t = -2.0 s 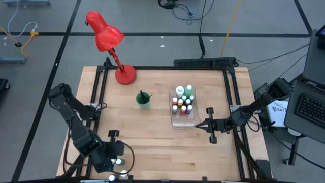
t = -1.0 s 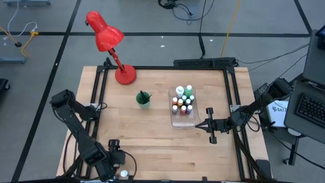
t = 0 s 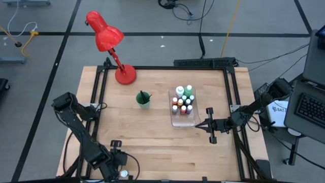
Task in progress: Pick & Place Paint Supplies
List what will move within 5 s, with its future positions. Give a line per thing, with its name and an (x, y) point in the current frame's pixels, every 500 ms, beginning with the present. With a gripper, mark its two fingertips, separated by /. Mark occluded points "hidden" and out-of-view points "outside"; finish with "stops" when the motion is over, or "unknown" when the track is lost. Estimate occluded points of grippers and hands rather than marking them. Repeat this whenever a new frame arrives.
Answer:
dark green paint bottle: hidden hidden (167, 127) hidden hidden hidden hidden (183, 117) stops
robot's left gripper: (121, 158)/(120, 163) (128, 152)/(127, 156) (158, 129)/(157, 134) (175, 110)/(176, 114) (175, 109)/(176, 113) (177, 110)/(177, 113) (180, 108)/(180, 117) (170, 113)/(169, 121) (146, 107)/(146, 108) (124, 126)/(124, 126) (111, 141)/(111, 141)

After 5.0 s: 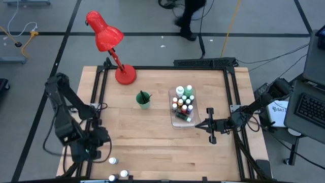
gray paint bottle: (114, 161) (114, 161) (114, 161) (114, 161) (114, 161) (115, 161) (121, 156) (148, 136) hidden hidden hidden
robot's left gripper: (111, 141)/(111, 141) (110, 150)/(110, 151) (112, 159)/(111, 164) (113, 156)/(113, 165) (114, 157)/(113, 167) (114, 158)/(113, 167) (116, 158)/(116, 162) (145, 132)/(145, 136) (178, 115)/(178, 119) (180, 117)/(180, 120) (178, 118)/(178, 121)

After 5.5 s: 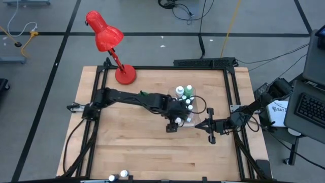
robot's left gripper: (177, 113)/(177, 124) (140, 109)/(141, 120) (128, 128)/(128, 128) (131, 129)/(131, 129) (128, 138)/(128, 139) (126, 161)/(125, 161) (123, 174)/(121, 179) (126, 167)/(121, 179) (126, 168)/(122, 181) (127, 170)/(124, 178) (128, 171)/(126, 174)

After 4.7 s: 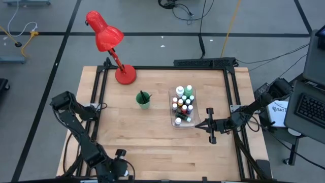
pale paint bottle with white cap: (125, 172) (137, 161) (160, 142) (182, 123) (183, 119) stops
robot's left gripper: (126, 171)/(124, 176) (137, 162)/(135, 166) (172, 124)/(171, 128) (186, 117)/(186, 120) (184, 117)/(184, 120) (184, 117)/(184, 120) (184, 116)/(184, 123) (143, 112)/(143, 120) (118, 129)/(118, 135) (118, 148)/(118, 148) (119, 149)/(119, 150)

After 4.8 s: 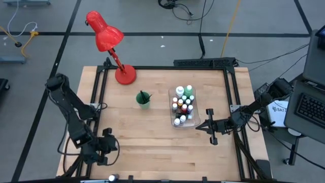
dark blue paint bottle: (114, 177) (114, 177) (114, 177) (114, 177) (120, 174) (128, 170) (142, 161) (177, 125) (190, 119) stops
robot's left gripper: (118, 150)/(118, 150) (121, 149)/(121, 151) (118, 165)/(114, 174) (118, 175)/outside (119, 174)/outside (120, 177)/(118, 182) (147, 162)/(145, 167) (184, 120)/(183, 125) (196, 117)/(195, 122) (194, 117)/(193, 121) (193, 116)/(193, 123)
robot's right gripper: (196, 128)/(196, 128) (196, 129)/(196, 128) (196, 129)/(196, 128) (196, 128)/(196, 128) (195, 125)/(195, 125) (195, 125)/(195, 125) (195, 125)/(195, 125) (199, 133)/(199, 133) (205, 143)/(205, 143) stops

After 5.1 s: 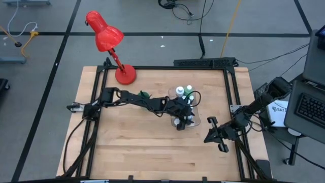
robot's left gripper: (193, 117)/(192, 123) (180, 115)/(179, 122) (139, 104)/(139, 104) (132, 102)/(132, 103) (126, 98)/(126, 98) (130, 104)/(130, 104) (131, 109)/(131, 109) stops
robot's right gripper: (205, 142)/(205, 142) (204, 142)/(204, 142) (202, 139)/(202, 139) (195, 120)/(195, 120) (200, 114)/(200, 114) (200, 110)/(200, 110) (203, 105)/(203, 105) stops

